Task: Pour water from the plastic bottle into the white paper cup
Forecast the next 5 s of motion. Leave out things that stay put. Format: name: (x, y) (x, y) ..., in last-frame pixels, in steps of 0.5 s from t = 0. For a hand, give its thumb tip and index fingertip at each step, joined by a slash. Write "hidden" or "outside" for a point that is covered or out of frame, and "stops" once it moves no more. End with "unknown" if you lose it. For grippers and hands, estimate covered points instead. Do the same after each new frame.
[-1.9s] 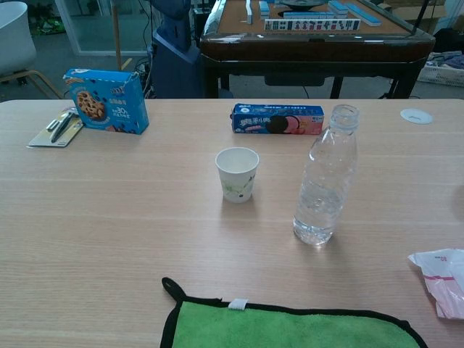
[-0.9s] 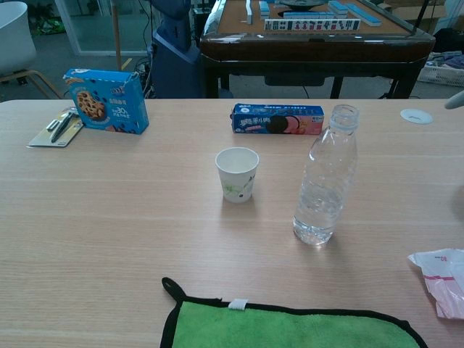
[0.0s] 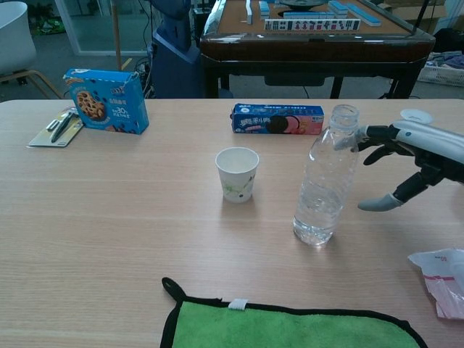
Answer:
clear plastic water bottle: (326, 180) (326, 180) (319, 181) (314, 179) (315, 167) (328, 141) (331, 127) (317, 119) (307, 115) (303, 119) (293, 121)
five-fingered robot hand: (358, 206)/(334, 148) (328, 215)/(306, 159) (315, 223)/(293, 167) (305, 223)/(289, 172) (304, 209)/(299, 163) (318, 184)/(310, 141) (334, 164)/(323, 125) (327, 151)/(315, 115) (324, 142)/(309, 109) (325, 140)/(307, 111) (319, 142)/(297, 112)

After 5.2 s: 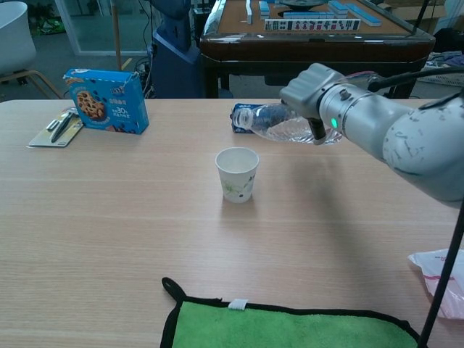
clear plastic water bottle: (289, 123) (290, 122) (297, 123) (298, 123) (295, 123) (292, 120) (291, 120) (297, 124) (312, 127) (322, 124) (335, 130)
five-fingered robot hand: (316, 143)/(294, 113) (320, 138)/(295, 112) (330, 135)/(302, 112) (329, 132)/(302, 112) (326, 127)/(299, 111) (322, 123)/(296, 108) (322, 124)/(295, 108) (325, 137)/(300, 113) (328, 152)/(312, 120) (324, 157)/(315, 121) (326, 167)/(321, 130)

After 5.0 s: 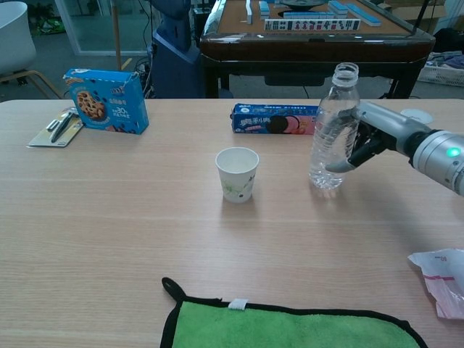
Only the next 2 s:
clear plastic water bottle: (335, 130) (337, 141) stops
five-fingered robot hand: (326, 167)/(321, 130) (326, 178)/(324, 141) (340, 178)/(332, 135) (388, 175)/(371, 120) (435, 178)/(410, 113)

